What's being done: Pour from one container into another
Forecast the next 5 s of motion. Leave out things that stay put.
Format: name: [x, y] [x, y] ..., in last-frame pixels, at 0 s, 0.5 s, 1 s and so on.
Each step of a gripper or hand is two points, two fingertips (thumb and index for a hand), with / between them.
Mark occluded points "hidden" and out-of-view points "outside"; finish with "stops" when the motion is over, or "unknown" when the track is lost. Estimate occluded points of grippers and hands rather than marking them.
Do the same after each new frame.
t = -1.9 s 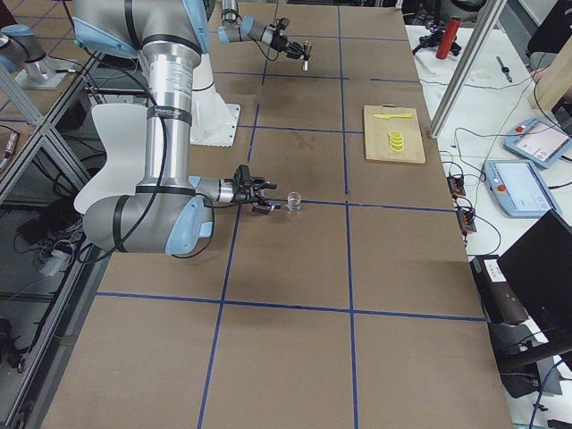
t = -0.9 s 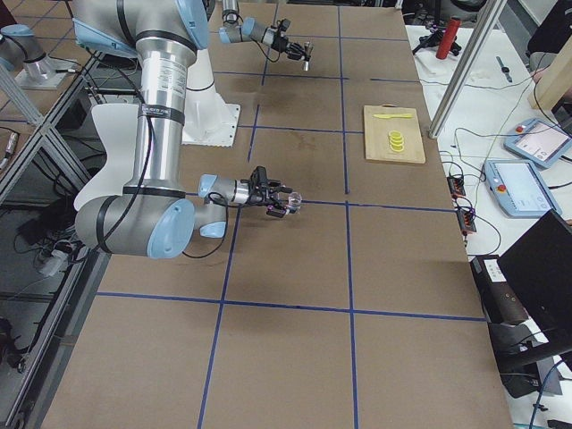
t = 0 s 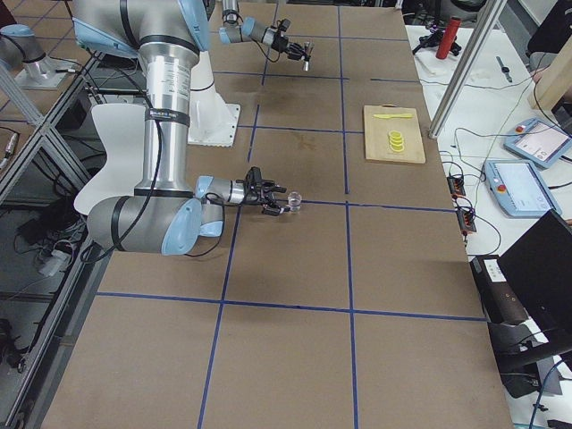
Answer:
small clear glass cup: [294, 202] [294, 202] [294, 202] [294, 202] [294, 202] [298, 195] [304, 185] [304, 161] [305, 136] [306, 113] [309, 106]
steel jigger: [307, 56] [307, 56] [307, 56] [307, 56] [307, 56] [307, 56] [307, 56] [305, 63] [304, 70] [303, 77] [308, 86]
robot's left gripper: [307, 63]/[307, 65] [307, 63]/[307, 65] [307, 63]/[307, 65] [307, 63]/[307, 65] [307, 63]/[307, 64] [307, 63]/[307, 64] [308, 63]/[307, 64] [307, 63]/[306, 65] [306, 72]/[305, 74] [304, 84]/[303, 86] [315, 91]/[313, 94]
robot's right gripper: [287, 192]/[290, 209] [290, 194]/[293, 211] [293, 192]/[296, 209] [295, 195]/[298, 211] [297, 198]/[299, 209] [300, 195]/[302, 205] [307, 182]/[309, 191] [309, 155]/[312, 164] [309, 125]/[313, 133] [306, 112]/[311, 119] [305, 106]/[310, 113]

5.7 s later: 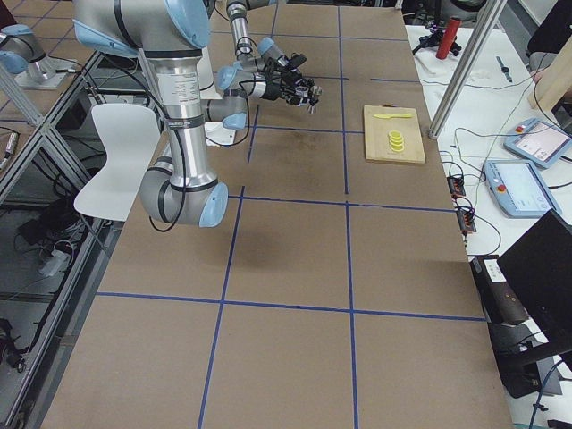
steel jigger: [314, 99] [312, 101] [310, 104] [310, 105] [309, 106] [308, 106] stops
robot's left gripper: [315, 106]/[312, 109] [313, 111]/[310, 113] [312, 111]/[309, 113] [311, 112]/[308, 114] [311, 112]/[307, 114] [311, 112]/[307, 114] stops

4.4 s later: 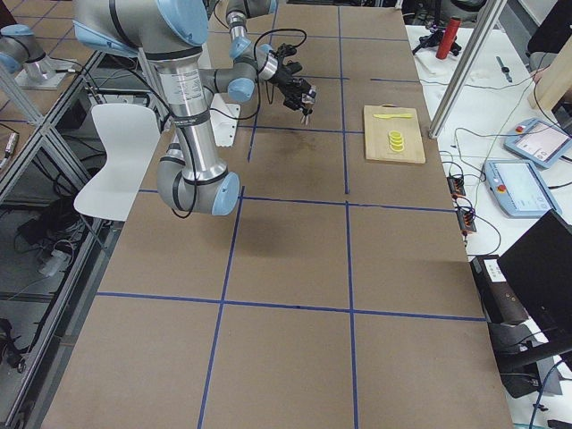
green-handled reacher tool: hidden hidden hidden hidden hidden [46, 366] [61, 336] [72, 312] [82, 287] [60, 265] [48, 260]
hand in image (person's right) on the left: outside outside outside outside outside [21, 367]/[18, 381] [38, 331]/[34, 344] [42, 298]/[40, 309] [47, 265]/[45, 274] [27, 212]/[22, 226] [34, 191]/[27, 205]
hand in image (person's left, with wristwatch) on the right: outside outside outside outside outside outside outside outside [75, 210]/[89, 208] [76, 185]/[86, 187] [85, 176]/[92, 180]

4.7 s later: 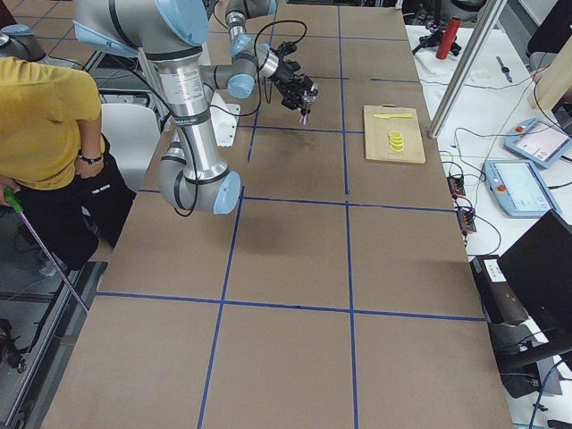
small clear glass cup: [311, 93] [312, 93] [313, 94] [314, 102] [315, 114] [317, 124] [318, 126] stops
steel jigger: [305, 111] [307, 107] [309, 102] [312, 89] [315, 71] [318, 55] [320, 47] stops
green-handled reacher tool: [50, 256] [45, 264] [41, 273] [58, 268] [85, 259] [109, 250] [109, 252] [110, 251] stops
hand in image (person's right) on the left: [18, 188]/[11, 204] [48, 193]/[41, 207] [78, 199]/[72, 210] [94, 205]/[87, 215] [105, 211]/[96, 220] [114, 217]/[104, 225] [112, 216]/[104, 225] [112, 218]/[104, 228] stops
hand in image (person's left, with wristwatch) on the right: [76, 173]/[84, 177] [92, 179]/[98, 183] [108, 184]/[113, 189] [111, 192]/[115, 199] [109, 201]/[112, 210] [107, 209]/[110, 219] [106, 210]/[109, 220] [105, 212]/[108, 222] [104, 214]/[107, 224] stops
robot's left gripper: [308, 116]/[304, 118] [308, 114]/[305, 116] [310, 110]/[307, 112] [316, 95]/[313, 97] [319, 74]/[317, 76] [318, 62]/[317, 63] [319, 54]/[319, 55] stops
robot's right gripper: [310, 96]/[317, 95] [310, 94]/[317, 95] [312, 94]/[318, 98] [315, 104]/[319, 109] [318, 117]/[321, 123] [318, 124]/[321, 132] [319, 125]/[321, 133] [320, 127]/[322, 135] stops

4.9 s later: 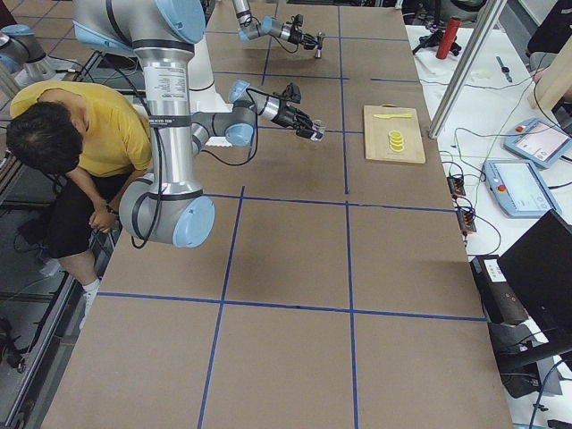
small clear glass cup: [317, 130] [317, 130] [317, 130] [318, 129] [318, 129] [318, 129] [318, 132] [318, 136] [320, 143] [318, 159] [310, 175]
hand in image (person's left, with wristwatch) on the right: [105, 216]/[108, 225] [105, 217]/[109, 226] [105, 218]/[109, 227] [105, 218]/[109, 227] [105, 218]/[109, 226] [105, 217]/[109, 226] [105, 214]/[109, 223] [108, 209]/[111, 219] [124, 193]/[123, 204] stops
robot's left gripper: [318, 52]/[318, 54] [318, 52]/[318, 54] [317, 51]/[317, 55] [315, 49]/[315, 55] [311, 47]/[311, 55] [305, 46]/[304, 53] [301, 29]/[299, 36] [297, 29]/[296, 35] [316, 30]/[314, 37] [338, 19]/[335, 28] [347, 13]/[342, 22]
robot's right gripper: [320, 130]/[322, 137] [320, 130]/[322, 137] [320, 130]/[322, 137] [320, 130]/[322, 137] [320, 129]/[322, 136] [320, 129]/[322, 136] [320, 129]/[322, 136] [321, 136]/[322, 143] [323, 143]/[324, 150] [324, 155]/[325, 164] [313, 175]/[315, 184]

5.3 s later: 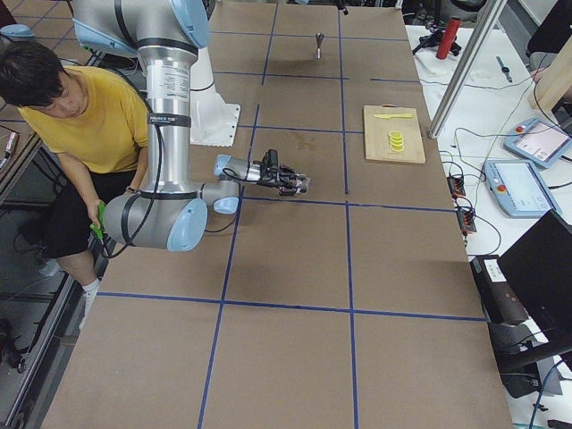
small clear glass cup: [302, 184] [298, 186] [295, 188] stops
green-handled reacher tool: [109, 261] [109, 261] [109, 261] [109, 261] [108, 260] [106, 261] [101, 265] [98, 268] [96, 270] [93, 274] [85, 286]
robot's left gripper: [347, 12]/[342, 21] [347, 11]/[343, 20] [346, 11]/[342, 19] [346, 10]/[341, 19] [346, 10]/[342, 19] [347, 9]/[342, 18] [344, 9]/[339, 18] [342, 9]/[337, 18] [342, 12]/[338, 21] [338, 19]/[335, 25] [332, 11]/[329, 17]
robot's right gripper: [305, 182]/[306, 191] [298, 188]/[300, 197] [295, 186]/[296, 196] [291, 182]/[293, 199] [283, 181]/[286, 199] [274, 188]/[277, 207] [276, 209]/[281, 231] [311, 222]/[316, 244] [363, 217]/[372, 238] [368, 241]/[376, 268] [350, 261]/[356, 291]

